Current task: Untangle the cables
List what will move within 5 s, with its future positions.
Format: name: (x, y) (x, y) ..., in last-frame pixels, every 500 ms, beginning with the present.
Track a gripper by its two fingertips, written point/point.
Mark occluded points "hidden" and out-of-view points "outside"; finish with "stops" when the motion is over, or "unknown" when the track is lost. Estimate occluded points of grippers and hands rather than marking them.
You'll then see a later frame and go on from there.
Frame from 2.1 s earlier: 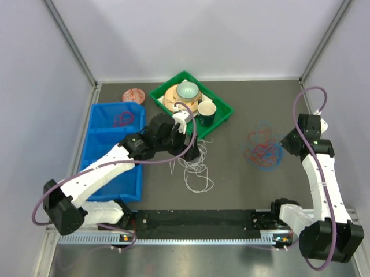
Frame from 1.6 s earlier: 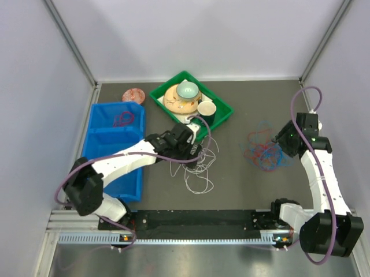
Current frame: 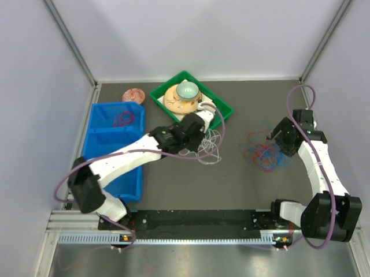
white cable: (206, 147) (175, 134) (143, 127) (134, 142) (132, 148) (132, 149) (132, 149) (132, 149) (132, 149) (132, 148) (130, 145)
robot's left gripper: (197, 142)/(197, 142) (163, 106)/(163, 106) (121, 96)/(121, 96) (111, 127)/(111, 127) (96, 146)/(109, 134) (131, 132)/(149, 129) (152, 148)/(169, 151) (148, 150)/(159, 151) (152, 148)/(161, 149) (158, 144)/(158, 144) (136, 118)/(136, 118)
robot's right gripper: (269, 139)/(281, 149) (266, 137)/(278, 148) (264, 135)/(276, 145) (262, 134)/(273, 144) stops

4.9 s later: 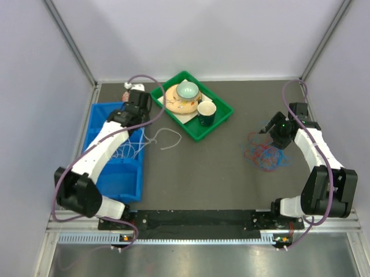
white cable: (132, 145) (124, 144) stops
robot's left gripper: (143, 121)/(143, 121) (105, 125)/(105, 125) (98, 135)/(98, 135) (103, 142)/(121, 135) (141, 137)/(158, 140) (143, 138)/(156, 146) (145, 140)/(154, 148) (145, 143)/(151, 149) (144, 144)/(149, 149) (144, 145)/(146, 147) (147, 131)/(147, 131)

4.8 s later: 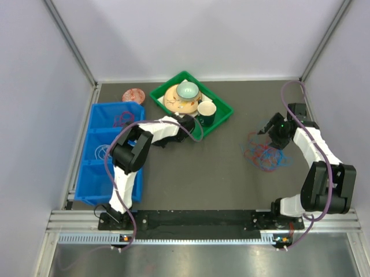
white cable: (124, 147) (121, 144) (116, 146) (117, 149) (120, 149) stops
red cable: (262, 151) (262, 151) (262, 151) (262, 151) (262, 151) (262, 151) (261, 151) (245, 139) (238, 148) (234, 166) (234, 167)
blue cable: (268, 154) (268, 154) (268, 154) (268, 154) (268, 154) (268, 154) (268, 154) (243, 148) (233, 156) (232, 168) (233, 168)
blue cable: (268, 154) (268, 154) (268, 154) (268, 154) (268, 154) (268, 154) (268, 154) (243, 148) (233, 156) (232, 168) (233, 168)
blue cable: (268, 154) (268, 154) (268, 154) (268, 154) (268, 154) (268, 154) (268, 154) (243, 148) (233, 156) (232, 168) (233, 168)
robot's left gripper: (146, 140)/(146, 140) (129, 115)/(129, 115) (112, 135)/(112, 135) (121, 155)/(121, 155) (122, 147)/(139, 137) (161, 122)/(180, 122) (166, 122)/(184, 124) (147, 117)/(167, 116) (143, 114)/(162, 112) (159, 120)/(177, 119) (164, 124)/(182, 123)
robot's right gripper: (259, 134)/(269, 144) (259, 132)/(269, 142) (258, 131)/(267, 140) (257, 132)/(267, 142) (260, 139)/(270, 149) (265, 141)/(277, 150) (261, 158)/(261, 158) (262, 96)/(262, 96) (264, 100)/(264, 100) (244, 139)/(255, 144) (239, 163)/(249, 166)

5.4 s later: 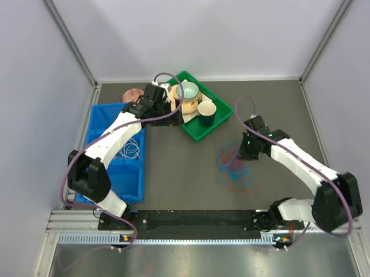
red cable: (235, 166) (247, 104) (224, 148) (225, 150) (225, 150) (225, 150) (224, 149) (221, 148) (218, 147) (216, 149) (216, 150)
blue cable: (234, 167) (241, 111) (222, 149) (223, 152) (223, 152) (223, 152) (222, 152) (219, 151) (216, 152) (215, 155) (214, 155)
blue cable: (234, 167) (241, 111) (222, 149) (223, 152) (223, 152) (223, 152) (222, 152) (219, 151) (216, 152) (215, 155) (214, 155)
blue cable: (234, 167) (221, 138) (222, 149) (223, 152) (223, 152) (223, 152) (222, 152) (219, 151) (216, 152) (215, 155) (214, 155)
robot's left gripper: (165, 124)/(183, 123) (160, 114)/(179, 113) (163, 115)/(182, 115) (194, 138)/(211, 144) (206, 141)/(223, 143) (209, 144)/(225, 144) (212, 146)/(222, 146) (218, 149)/(218, 149) (218, 129)/(218, 129) (218, 134)/(218, 134) (219, 135)/(219, 135)
robot's right gripper: (238, 157)/(238, 157) (261, 101)/(262, 102) (236, 154)/(250, 158) (245, 149)/(257, 157) (244, 149)/(256, 158) (243, 150)/(255, 158) (242, 150)/(254, 159) (243, 150)/(255, 159) (237, 151)/(249, 160) (232, 144)/(240, 150) (225, 150)/(232, 152)

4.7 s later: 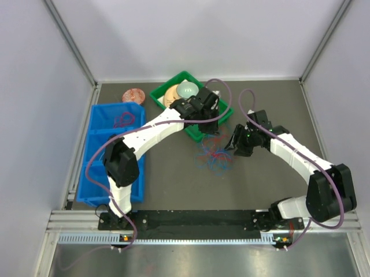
red cable: (216, 149) (216, 150) (215, 151) (213, 152) (212, 152) (213, 152) (214, 152) (213, 154) (212, 151) (209, 144) (209, 143)
blue cable: (214, 155) (214, 155) (214, 155) (213, 156) (213, 155) (227, 145) (240, 134) (288, 95) (288, 130) (272, 164) (271, 167)
robot's left gripper: (218, 134)/(218, 134) (218, 134)/(218, 134) (217, 133)/(217, 133) (213, 129)/(213, 129) (212, 132)/(212, 132) (212, 133)/(212, 133) (210, 133)/(210, 133) (203, 140)/(203, 140) (203, 135)/(203, 135) (205, 122)/(205, 122) (204, 122)/(204, 122)
robot's right gripper: (225, 149)/(233, 153) (222, 155)/(229, 156) (226, 153)/(226, 153) (224, 154)/(230, 154) (220, 159)/(227, 159) (222, 160)/(222, 160) (247, 136)/(247, 136) (303, 83)/(303, 83) (284, 123)/(285, 123) (256, 147)/(268, 152) (232, 145)/(241, 150)

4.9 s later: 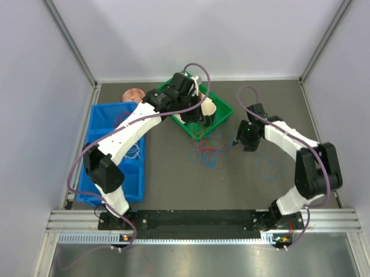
red cable: (209, 143) (209, 143) (204, 139) (181, 129) (183, 128) (195, 124) (198, 123) (205, 123) (227, 135) (228, 139) (227, 141)
blue cable: (212, 151) (212, 151) (215, 151) (252, 141) (265, 146) stops
blue cable: (208, 154) (208, 154) (207, 153) (183, 145) (180, 143) (192, 144) (195, 144) (201, 142) (224, 150) (228, 153) (229, 155)
robot's left gripper: (204, 122)/(204, 122) (203, 121)/(203, 121) (197, 115)/(197, 115) (175, 97)/(175, 97) (180, 99)/(180, 99) (194, 93)/(194, 93) (198, 95)/(198, 95) (198, 95)/(198, 95) (218, 109)/(218, 109) (222, 116)/(222, 116) (224, 116)/(224, 116)
robot's right gripper: (234, 145)/(243, 150) (228, 143)/(233, 146) (237, 145)/(237, 145) (289, 127)/(289, 127) (280, 128)/(289, 135) (222, 139)/(233, 141) (211, 141)/(223, 141) (227, 133)/(227, 133) (262, 141)/(263, 141) (252, 143)/(257, 147) (231, 156)/(238, 159)

